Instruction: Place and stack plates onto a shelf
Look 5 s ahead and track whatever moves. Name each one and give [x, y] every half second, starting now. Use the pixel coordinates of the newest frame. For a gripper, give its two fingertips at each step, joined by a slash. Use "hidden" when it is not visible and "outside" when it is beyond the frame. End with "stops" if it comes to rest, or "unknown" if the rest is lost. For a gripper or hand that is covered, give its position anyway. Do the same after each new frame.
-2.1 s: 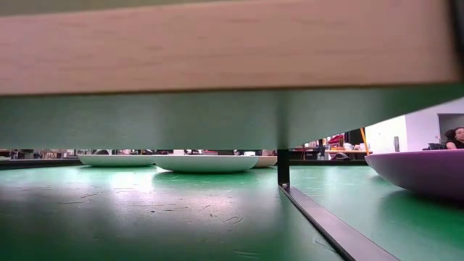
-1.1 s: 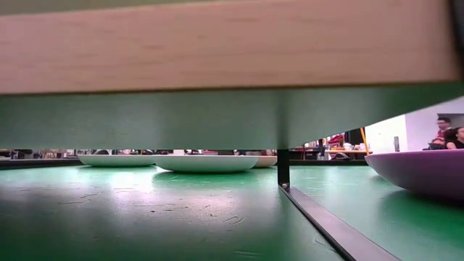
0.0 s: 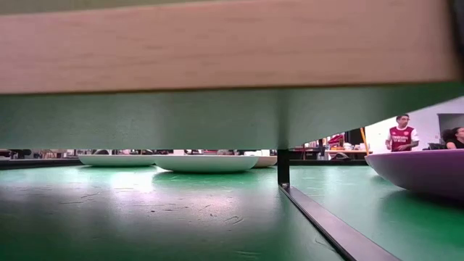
purple plate: [416, 165] [416, 165] [406, 164] [401, 164] [399, 163] [398, 162] hidden hidden hidden hidden hidden
black gripper: outside [370, 146]/[379, 152] [364, 155]/[373, 158] [356, 156]/[366, 161] [354, 154]/[362, 159] [357, 154]/[362, 158] outside outside outside outside outside

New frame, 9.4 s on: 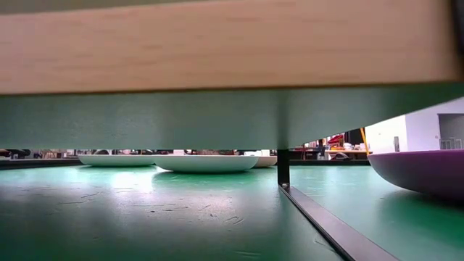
black gripper: outside outside outside outside [240, 155]/[239, 146] [241, 157]/[238, 150] [243, 154]/[239, 149] [248, 150]/[241, 146] [256, 167]/[250, 158] outside outside

